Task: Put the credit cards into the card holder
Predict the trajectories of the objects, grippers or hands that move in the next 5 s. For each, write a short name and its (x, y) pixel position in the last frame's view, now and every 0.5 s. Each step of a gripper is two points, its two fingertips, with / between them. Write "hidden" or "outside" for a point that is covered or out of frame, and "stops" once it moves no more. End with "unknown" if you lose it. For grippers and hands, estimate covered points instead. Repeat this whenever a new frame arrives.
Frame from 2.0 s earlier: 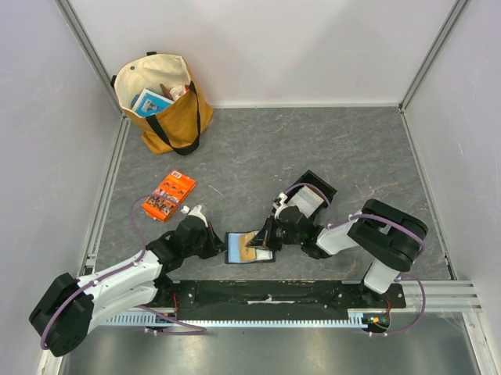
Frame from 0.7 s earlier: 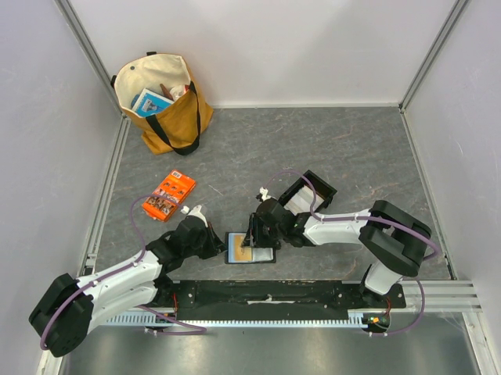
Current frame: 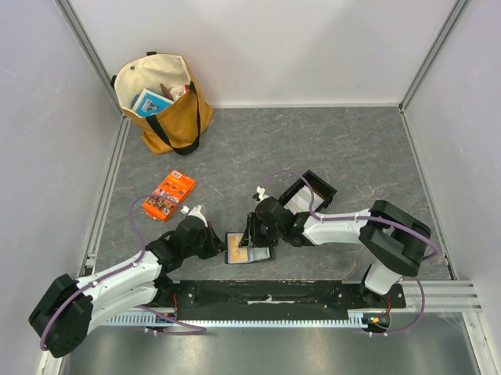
robot's right gripper: (240, 246)/(246, 246) (263, 199)/(277, 198) (298, 192)/(313, 189) (302, 192)/(318, 189) (306, 191)/(315, 190) (310, 192)/(313, 191) (314, 190)/(315, 190) (316, 192)/(319, 192) (318, 193)/(321, 192) (319, 191)/(319, 191) (318, 185)/(318, 185)

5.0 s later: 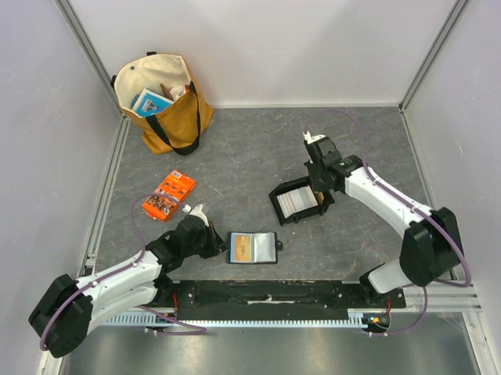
gold credit card: (318, 194) (272, 215) (245, 230) (238, 235) (235, 236) (236, 232) (237, 231) stops
robot's right gripper: (319, 186)/(319, 186) (280, 203)/(280, 203) (241, 233)/(241, 233) stops

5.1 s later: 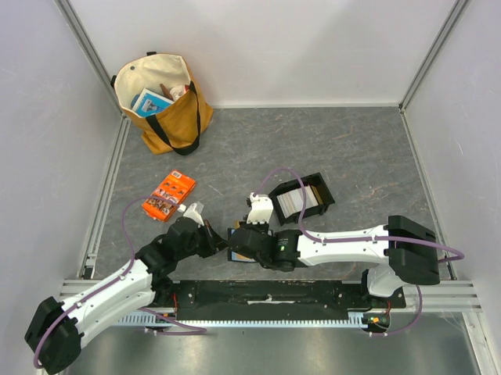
gold credit card: (244, 246) (244, 246) (244, 246) hidden hidden (263, 247) stops
gold credit card: (239, 234) (238, 234) (237, 235) hidden hidden (258, 233) (252, 241) (252, 242) (252, 245) (249, 247) (244, 248)
robot's right gripper: (240, 233)/(240, 233) (239, 233)/(239, 233) (239, 235)/(239, 235) (233, 234)/(233, 234) (240, 233)/(240, 233) (258, 229)/(258, 229) (252, 239)/(252, 239) (256, 241)/(256, 241) (254, 243)/(254, 243) (253, 247)/(253, 247) (244, 247)/(244, 247)

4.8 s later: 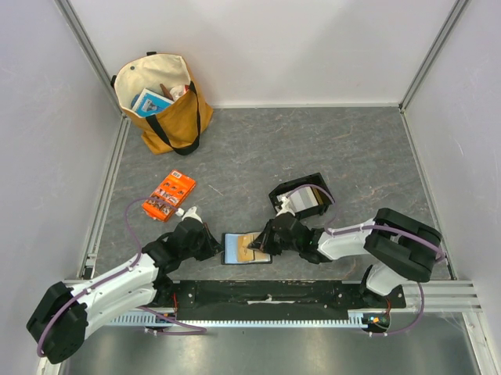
robot's right gripper: (249, 248)/(249, 248) (241, 247)/(243, 248) (248, 246)/(253, 247) (242, 248)/(245, 248) (236, 249)/(242, 248) (255, 206)/(269, 205) (301, 185)/(315, 185) (302, 190)/(317, 190) (310, 190)/(313, 190) (312, 187)/(314, 188) (317, 187)/(318, 187)

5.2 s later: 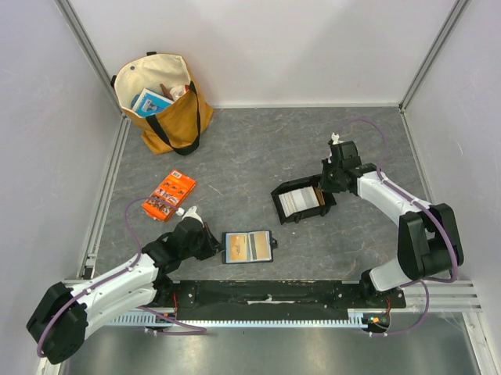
gold credit card: (319, 195) (322, 196) (320, 197) (304, 200) (285, 208) (268, 218) (252, 226) (237, 234) hidden hidden hidden
robot's right gripper: (320, 188)/(321, 188) (323, 195)/(326, 194) (328, 198)/(328, 198) (325, 177)/(325, 177) (285, 207)/(285, 207) (241, 234)/(241, 234) (237, 233)/(237, 233) (236, 234)/(236, 234) (233, 237)/(233, 237) (234, 231)/(234, 231) (236, 232)/(236, 232)

